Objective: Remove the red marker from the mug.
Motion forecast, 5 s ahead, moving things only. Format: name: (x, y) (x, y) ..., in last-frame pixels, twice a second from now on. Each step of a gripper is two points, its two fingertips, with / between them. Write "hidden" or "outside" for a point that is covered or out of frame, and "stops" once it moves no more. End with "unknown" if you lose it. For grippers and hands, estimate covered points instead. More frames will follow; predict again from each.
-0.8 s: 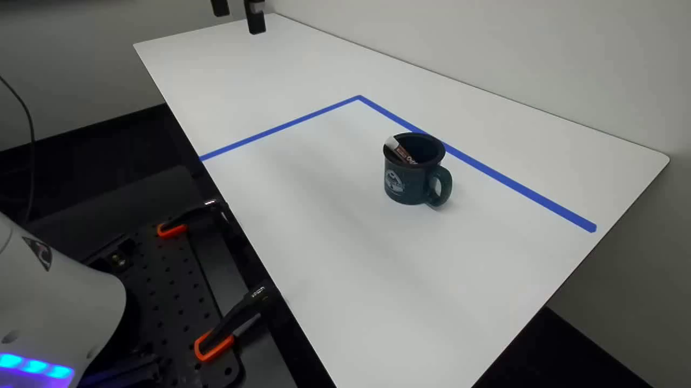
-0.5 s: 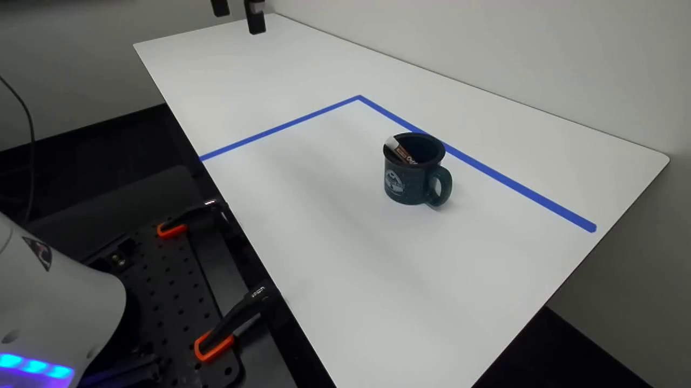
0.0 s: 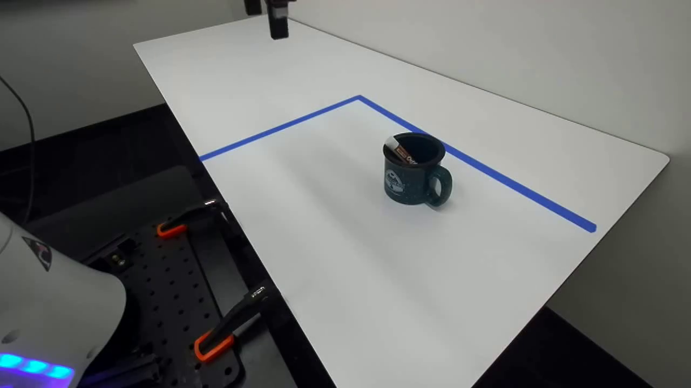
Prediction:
red marker: (411, 161) (411, 161) (411, 161) (411, 161) (411, 161) (411, 161) (411, 161) (411, 161) (411, 161) (414, 159) (415, 130)
gripper: (280, 36)/(255, 15) (355, 58)/(344, 28) (387, 112)/(392, 85) (397, 136)/(405, 112) (400, 146)/(406, 129) (402, 152)/(407, 138) (406, 154)/(410, 143) (408, 160)/(412, 151) (404, 167)/(409, 156) (407, 166)/(410, 161) (412, 137)/(415, 132)

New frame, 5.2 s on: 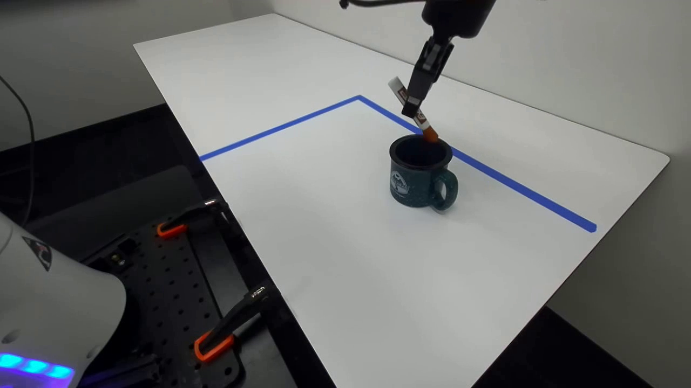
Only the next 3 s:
red marker: (413, 111) (381, 118) (377, 152) (375, 187) (372, 208) (368, 215) (365, 220)
gripper: (409, 115)/(412, 111) (378, 116)/(384, 113) (340, 160)/(348, 158) (358, 195)/(366, 191) (369, 203)/(384, 192) (373, 192)/(407, 163) (388, 146)/(422, 110)

